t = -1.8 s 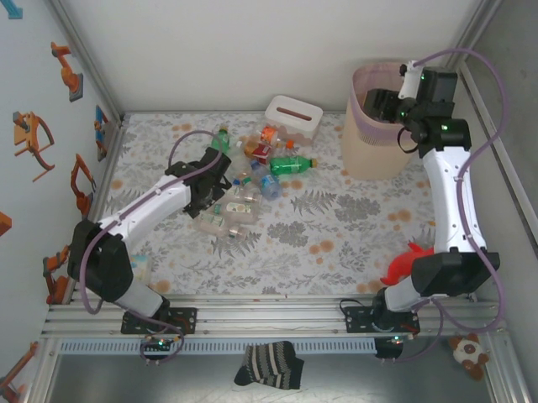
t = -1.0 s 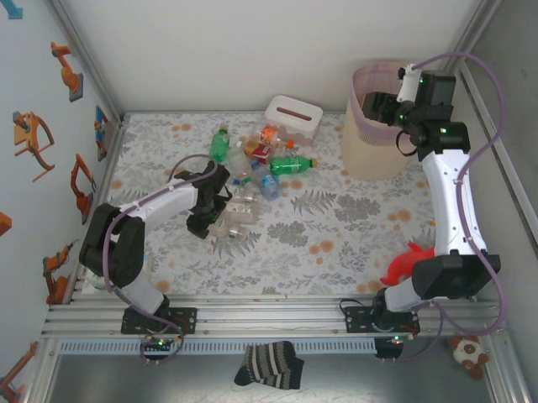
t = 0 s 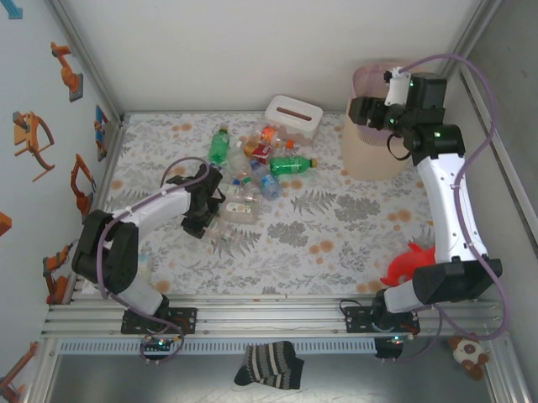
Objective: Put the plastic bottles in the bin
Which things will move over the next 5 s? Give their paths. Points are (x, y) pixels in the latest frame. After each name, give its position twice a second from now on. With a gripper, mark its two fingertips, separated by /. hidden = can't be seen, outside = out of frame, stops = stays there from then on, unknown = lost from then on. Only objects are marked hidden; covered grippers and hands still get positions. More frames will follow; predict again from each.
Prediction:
clear bottle with white cap: (213, 228) (209, 201) (229, 176) (238, 166) (240, 166) (245, 161) (274, 133) (344, 88) (392, 76) (391, 94) (382, 95)
robot's left gripper: (199, 230)/(208, 216) (201, 198)/(212, 186) (227, 170)/(238, 162) (232, 163)/(242, 155) (233, 163)/(242, 156) (229, 164)/(242, 154) (219, 162)/(233, 151) (219, 163)/(233, 152) (220, 165)/(235, 154) (219, 170)/(234, 159) (218, 172)/(233, 161)
robot's right gripper: (352, 105)/(375, 107) (298, 137)/(315, 133) (257, 172)/(271, 165) (240, 179)/(256, 170) (230, 175)/(245, 167) (232, 174)/(244, 167) (261, 143)/(275, 138) (335, 85)/(353, 85) (389, 67)/(404, 77) (402, 81)/(406, 97) (391, 82)/(393, 102)

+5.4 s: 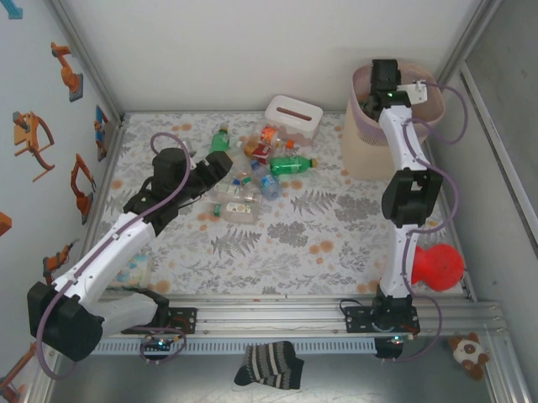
clear bottle with green neck band: (235, 212) (235, 212) (235, 212) (235, 212) (235, 212) (233, 213) (232, 214) (229, 217) (227, 217) (227, 215) (238, 189)
robot's left gripper: (215, 171)/(229, 160) (213, 173)/(228, 162) (211, 169)/(231, 162) (199, 170)/(221, 166) (180, 181)/(199, 171) (177, 187)/(195, 176) (178, 187)/(196, 175) (178, 187)/(196, 175) (177, 188)/(194, 176) (176, 189)/(193, 177) (176, 181)/(193, 170)
robot's right gripper: (395, 81)/(397, 108) (418, 61)/(420, 91) (375, 72)/(395, 85) (296, 141)/(310, 129) (255, 200)/(259, 185) (237, 214)/(240, 199) (230, 217)/(232, 204) (227, 228)/(229, 210) (220, 228)/(223, 212) (220, 225)/(222, 211) (218, 201)/(223, 186)

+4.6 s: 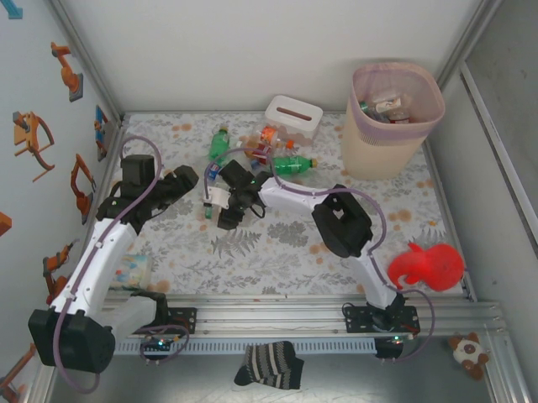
clear bottle with green neck band: (227, 214) (241, 182) (270, 138) (323, 90) (373, 77) (380, 96) (379, 106) (385, 105) stops
robot's left gripper: (176, 188)/(193, 176) (177, 180)/(193, 169) (181, 175)/(197, 165) (181, 174)/(197, 164) (183, 173)/(198, 162) (184, 174)/(199, 163) (185, 177)/(200, 165) (187, 178)/(202, 166) (188, 169)/(204, 158) (169, 172)/(185, 161) (163, 171)/(182, 164)
robot's right gripper: (219, 224)/(222, 209) (223, 194)/(228, 179) (260, 147)/(271, 134) (311, 83)/(328, 77) (368, 76)/(384, 77) (363, 101)/(377, 104) (358, 113)/(373, 116) (362, 98)/(382, 102) (361, 81)/(382, 83) (296, 127)/(313, 123) (271, 165)/(287, 160)

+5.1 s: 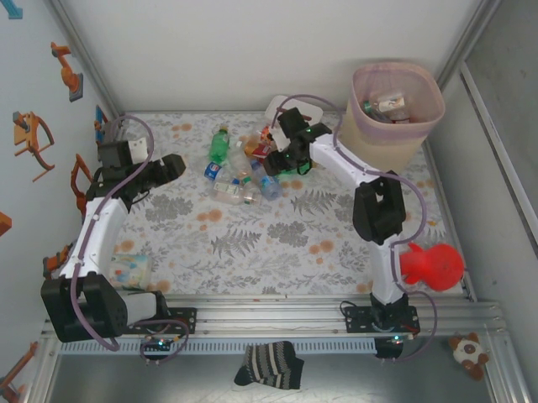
blue-tinted water bottle: (266, 181) (266, 181) (266, 180) (266, 180) (266, 171) (295, 127) (348, 86) (394, 76) (399, 95) (395, 103) (389, 108)
robot's right gripper: (269, 170)/(284, 165) (261, 178)/(277, 172) (258, 182)/(275, 177) (259, 191)/(276, 186) (260, 183)/(275, 179) (272, 155)/(288, 150) (343, 93)/(362, 91) (390, 92)/(410, 94) (394, 110)/(414, 111) (395, 103)/(420, 106) (399, 87)/(420, 91)

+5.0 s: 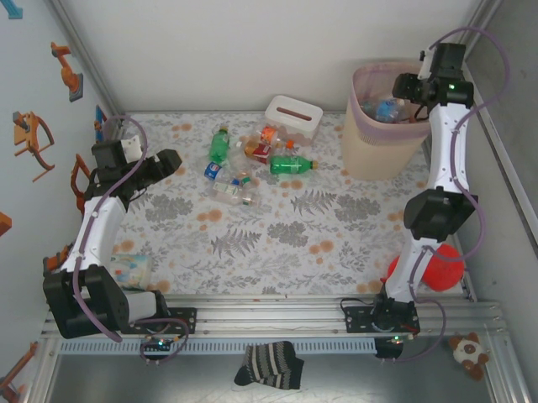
green bottle with yellow cap: (292, 165) (292, 165) (292, 165) (292, 165) (292, 165) (292, 164) (292, 159) (293, 148) (302, 112) (341, 82) (387, 72)
robot's right gripper: (400, 87)/(420, 91) (364, 93)/(381, 96) (310, 115)/(326, 105) (297, 154)/(302, 136) (290, 173)/(294, 155) (289, 177)/(293, 161) (289, 176)/(292, 162) (291, 161)/(294, 148) (293, 124)/(304, 111) (329, 85)/(346, 86) (379, 71)/(398, 76)

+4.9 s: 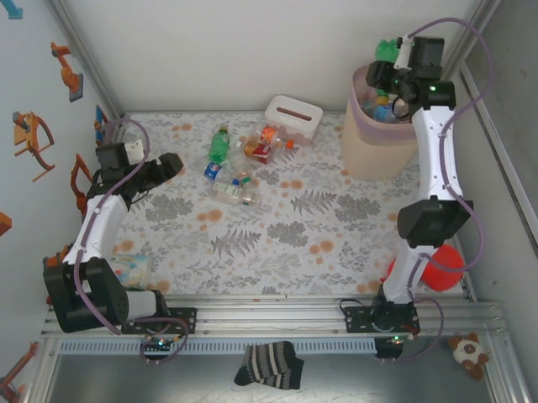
green bottle with yellow cap: (385, 69) (391, 84) (384, 95) (375, 99) (370, 106) stops
clear bottle with white label: (234, 195) (234, 195) (234, 195) (234, 195) (234, 195) (234, 195) (234, 195) (233, 195) (232, 194) (231, 194) (229, 180)
robot's right gripper: (371, 72)/(390, 76) (378, 92)/(395, 95) (373, 103)/(390, 105) (365, 106)/(383, 105) (362, 104)/(383, 104) (364, 84)/(385, 84) (298, 126)/(314, 119) (241, 177)/(251, 163) (226, 198)/(234, 184) (226, 201)/(233, 188) (225, 196)/(232, 184)

